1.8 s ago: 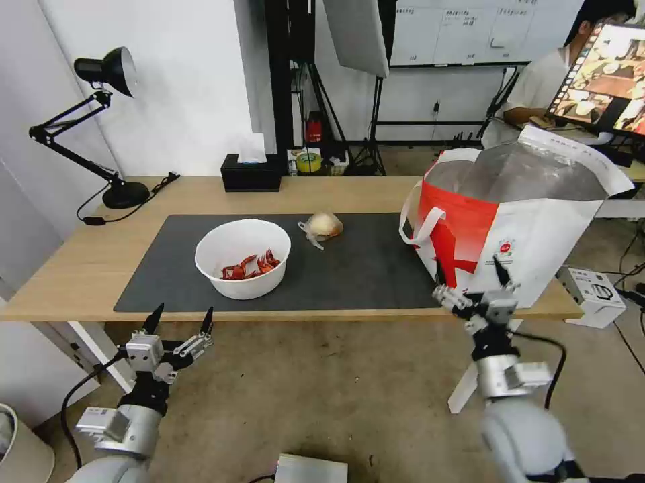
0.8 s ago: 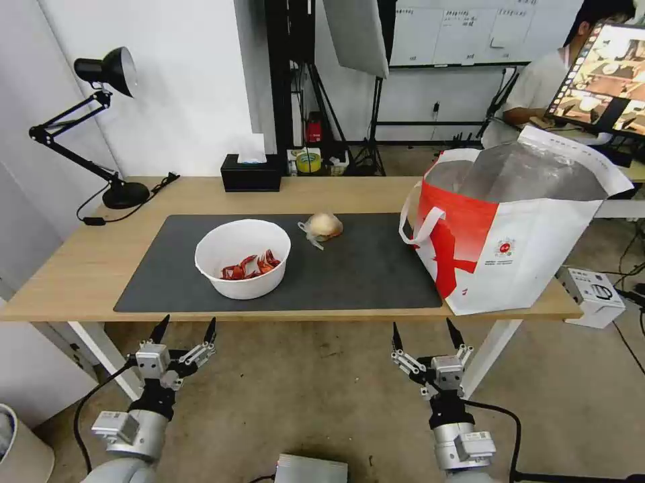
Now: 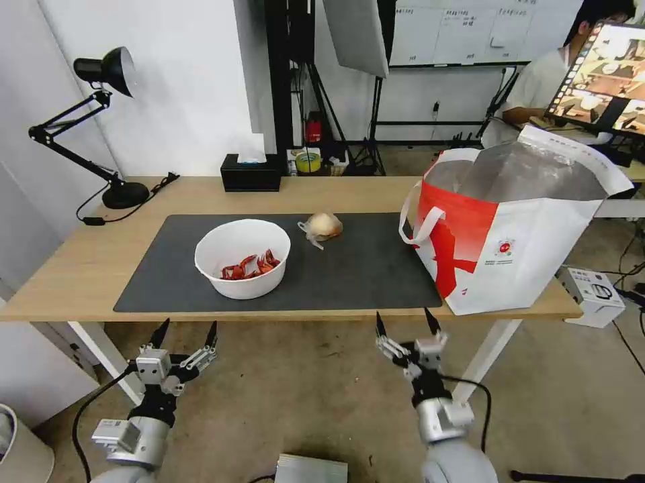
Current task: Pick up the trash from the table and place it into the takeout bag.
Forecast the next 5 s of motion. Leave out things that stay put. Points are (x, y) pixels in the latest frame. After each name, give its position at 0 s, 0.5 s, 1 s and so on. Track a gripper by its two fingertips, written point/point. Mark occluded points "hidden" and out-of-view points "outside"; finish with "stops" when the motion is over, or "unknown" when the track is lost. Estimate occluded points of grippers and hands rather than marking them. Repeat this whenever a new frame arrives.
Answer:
bun in clear plastic bag: (322, 227) (322, 227) (322, 227) (322, 227) (322, 227) (322, 227) (322, 227) (324, 226) (331, 220) (358, 231) (392, 248)
robot's left gripper: (167, 322)/(216, 323) (159, 332)/(211, 333) (168, 324)/(219, 326) (171, 325)/(220, 326) (174, 321)/(222, 323) (173, 327)/(222, 329) (170, 331)/(218, 332) (166, 334)/(215, 334) (164, 332)/(213, 332) (169, 328)/(217, 329) (180, 329)/(228, 332)
robot's right gripper: (424, 310)/(378, 314) (398, 282)/(355, 289) (382, 229)/(343, 234) (361, 197)/(324, 202) (347, 195)/(312, 199) (335, 212)/(302, 216) (329, 222)/(306, 225) (325, 227)/(319, 227) (331, 218)/(328, 218) (350, 225)/(347, 226) (396, 251)/(393, 251)

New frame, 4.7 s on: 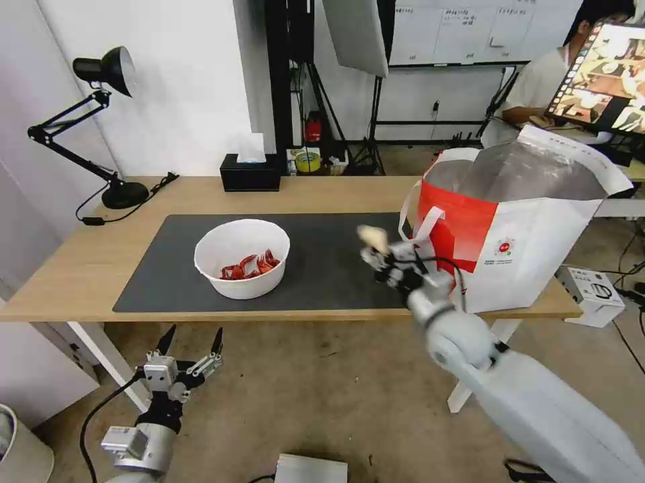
bun in clear plastic bag: (374, 239) (407, 256) (487, 195) (564, 118) (564, 117) hidden hidden hidden hidden hidden hidden
robot's left gripper: (173, 328)/(222, 330) (185, 331)/(233, 335) (192, 328)/(239, 334) (202, 328)/(249, 335) (213, 324)/(262, 332) (211, 326)/(260, 334) (209, 324)/(258, 332) (202, 326)/(252, 332) (199, 327)/(249, 333) (195, 327)/(243, 330) (199, 312)/(245, 316)
robot's right gripper: (373, 241)/(370, 242) (403, 256)/(400, 257) (481, 193)/(477, 193) (549, 124)/(545, 124) (559, 115)/(556, 114) (534, 162)/(519, 159) (550, 167)/(508, 155) (533, 145)/(488, 133) (469, 175)/(424, 178) (451, 242)/(401, 254) (448, 316)/(395, 320)

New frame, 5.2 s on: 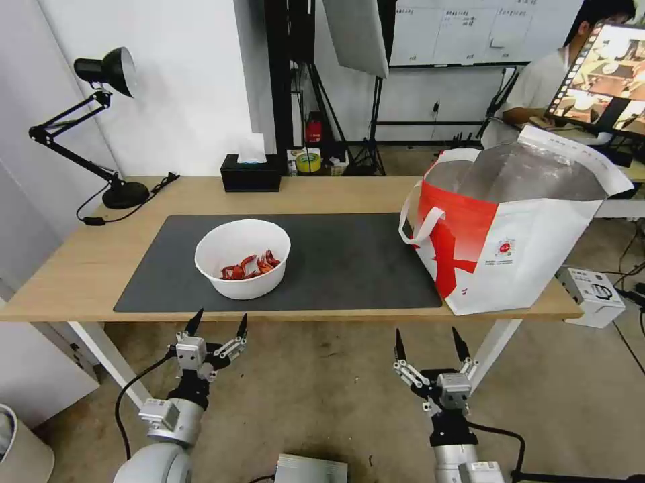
robot's left gripper: (201, 312)/(247, 316) (198, 313)/(244, 316) (194, 311)/(241, 314) (194, 313)/(241, 316) (180, 286)/(227, 290) (167, 251)/(214, 257) (168, 228)/(212, 234) (189, 227)/(227, 231) (201, 232)/(236, 238) (207, 238)/(235, 243) (220, 241)/(230, 242)
robot's right gripper: (453, 331)/(399, 333) (464, 318)/(408, 318) (450, 320)/(399, 321) stops

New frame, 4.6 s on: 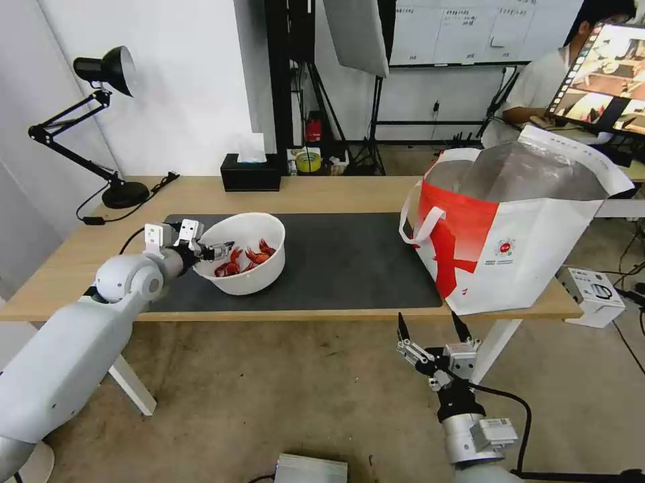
white bowl of crayfish: (240, 254) (247, 259) (255, 265) (270, 265) (290, 240) (377, 195) (448, 159) (499, 134) (522, 134) (512, 153) (494, 180)
robot's left gripper: (209, 238)/(233, 242) (225, 241)/(229, 242) (230, 244)/(230, 244) (239, 238)/(239, 238) (258, 212)/(258, 212) (339, 165)/(339, 165) (396, 99)/(396, 99) (442, 99)/(442, 99) (471, 104)/(471, 104) (451, 128)/(451, 128) (449, 144)/(457, 143)

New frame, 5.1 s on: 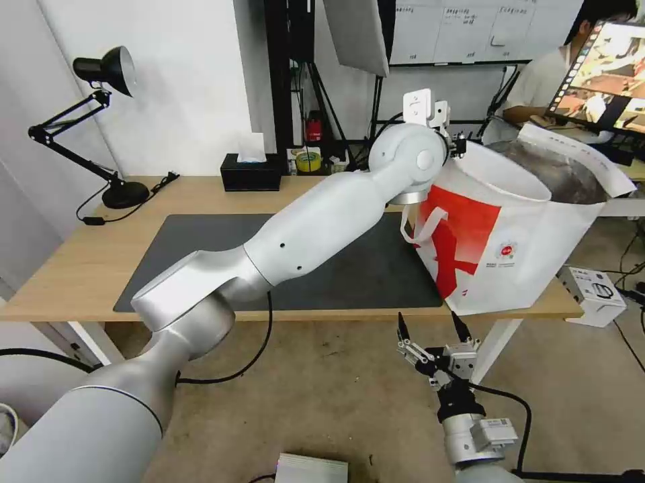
robot's left gripper: (447, 145)/(459, 143) (436, 148)/(476, 142) (432, 145)/(486, 139) (379, 145)/(425, 152) (284, 179)/(325, 192) (222, 240)/(267, 247) (184, 279)/(236, 284) (189, 310)/(242, 311) (190, 316)/(243, 315) stops

